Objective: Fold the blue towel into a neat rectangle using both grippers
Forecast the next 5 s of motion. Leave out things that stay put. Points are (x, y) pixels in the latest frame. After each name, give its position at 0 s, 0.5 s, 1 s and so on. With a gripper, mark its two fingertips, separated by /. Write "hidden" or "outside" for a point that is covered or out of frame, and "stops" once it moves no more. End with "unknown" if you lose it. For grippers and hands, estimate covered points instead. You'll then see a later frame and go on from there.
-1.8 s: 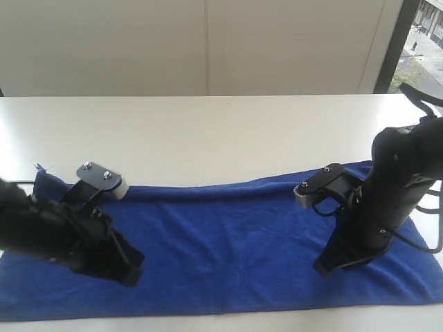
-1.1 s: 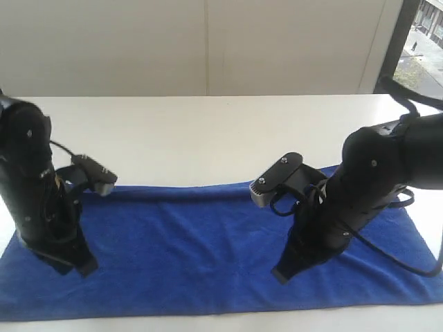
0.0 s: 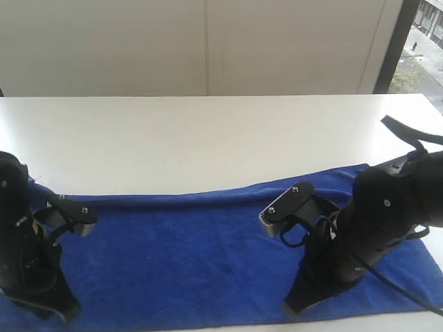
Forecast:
blue towel: (218, 257) (218, 257) (218, 257) (218, 257) (218, 257) (218, 257) (218, 256) (218, 254) (217, 249) (217, 249) (220, 247)
robot's left gripper: (47, 311)/(49, 313) (108, 218)/(110, 219) (130, 202)/(132, 202) (138, 194)/(140, 195) (119, 172)/(121, 172) (104, 240)/(107, 241) (110, 251)/(112, 252) (109, 252)/(112, 253) (109, 252)/(112, 253) (103, 227)/(105, 228) (82, 267)/(85, 268)
robot's right gripper: (306, 290)/(306, 290) (245, 257)/(245, 257) (222, 282)/(222, 282) (222, 285)/(223, 285) (224, 287)/(224, 287) (282, 150)/(282, 150) (278, 180)/(278, 180) (278, 174)/(278, 174) (285, 151)/(285, 151) (358, 156)/(358, 156) (361, 176)/(361, 176)

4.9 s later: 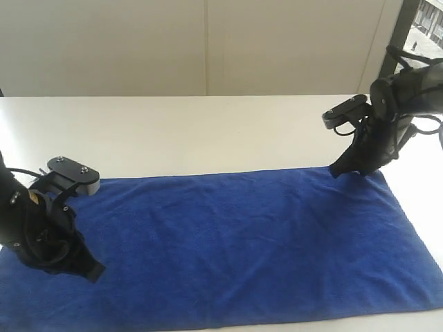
blue towel: (217, 249) (235, 241) (253, 234) stops
robot's left gripper: (84, 264)/(86, 265) (83, 265)/(85, 266) (83, 264)/(86, 265) (91, 243)/(93, 244) (92, 243)/(94, 244) (92, 243)/(94, 243) (92, 242)/(95, 243) (93, 241)/(95, 242) (93, 241)/(95, 242) (92, 242)/(95, 243) (95, 236)/(97, 237)
robot's right gripper: (361, 173)/(361, 173) (383, 172)/(383, 172) (417, 175)/(417, 175) (425, 185)/(425, 185) outside outside outside outside outside (442, 212)/outside (438, 215)/outside

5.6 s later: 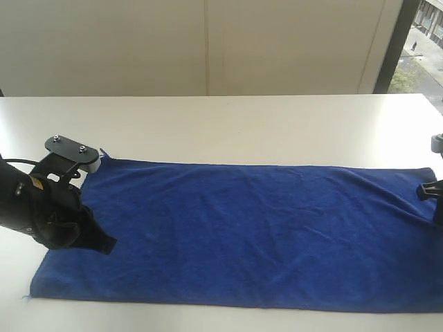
robot's right gripper: (436, 229)/outside (442, 220)/outside (442, 217)/outside (428, 188)/(428, 188) (424, 180)/(424, 180) (430, 162)/(440, 162) (442, 226)/outside (441, 214)/outside (434, 218)/outside (436, 222)/outside (442, 203)/outside

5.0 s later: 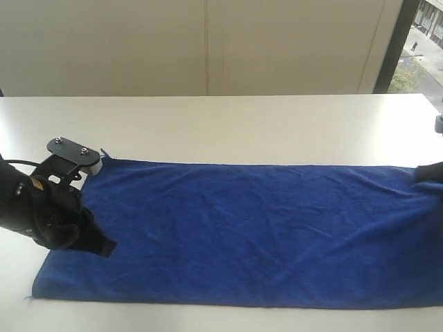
blue towel: (253, 235) (218, 233) (175, 234) (164, 234) (159, 234) (160, 234) (162, 233) (212, 218) (271, 235) (286, 247) (287, 248)
robot's left gripper: (97, 236)/(99, 237) (97, 229)/(99, 230) (67, 186)/(70, 187) (24, 159)/(27, 160) (28, 175)/(31, 176) (35, 225)/(38, 226) (36, 227)/(39, 227) (36, 228)/(39, 228) (39, 235)/(42, 235) (47, 237)/(50, 238) (135, 152)/(137, 153)
robot's right gripper: outside (340, 166)/(341, 166) (174, 157)/(175, 157) (83, 171)/(96, 167) (201, 145)/(203, 142) (216, 160)/(217, 160) (221, 182)/(221, 182) (286, 189)/(286, 189) (354, 246)/(355, 246) (378, 245)/(378, 245) (342, 182)/(342, 182)

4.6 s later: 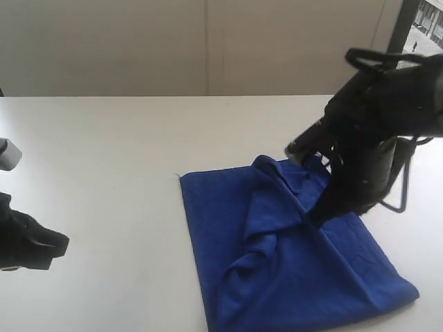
robot's left gripper: (59, 242)/(62, 243) (166, 153)/(168, 154) (246, 193)/(256, 206) (277, 202)/(295, 227) (285, 206)/(302, 232) (293, 203)/(308, 230) (294, 204)/(307, 229) (299, 206)/(305, 216) (251, 179)/(253, 181) (216, 163)/(217, 165) (198, 165)/(199, 167)
robot's right gripper: (360, 214)/(360, 214) (348, 190)/(348, 190) (336, 225)/(336, 225) (349, 263)/(349, 262) (352, 269)/(352, 269) (358, 276)/(358, 276) (360, 278)/(360, 278) (360, 278)/(360, 278) (359, 277)/(359, 277) stops

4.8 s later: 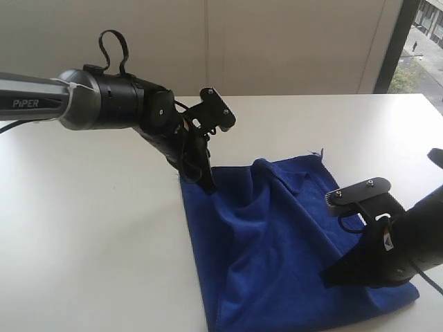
blue towel: (287, 248) (287, 248) (287, 248) (287, 248) (287, 248) (282, 249) (271, 251) (255, 258) (219, 270) (198, 275) (195, 275)
robot's left gripper: (206, 165)/(207, 167) (186, 165)/(188, 167) (172, 159)/(174, 161) (157, 156)/(173, 179) (220, 223)/(222, 224) (254, 261)/(256, 262) (230, 263)/(232, 265) (209, 273)/(211, 275) (170, 305)/(171, 307) (163, 286)/(164, 289) (179, 287)/(181, 289)
robot's right gripper: (357, 275)/(358, 275) (357, 274)/(357, 274) (357, 274)/(357, 274) (357, 275)/(358, 275) (355, 267)/(355, 267) (359, 273)/(359, 273) (365, 281)/(366, 281) (358, 254)/(358, 254) (310, 209)/(310, 209) (252, 224)/(257, 209) (232, 244)/(235, 226)

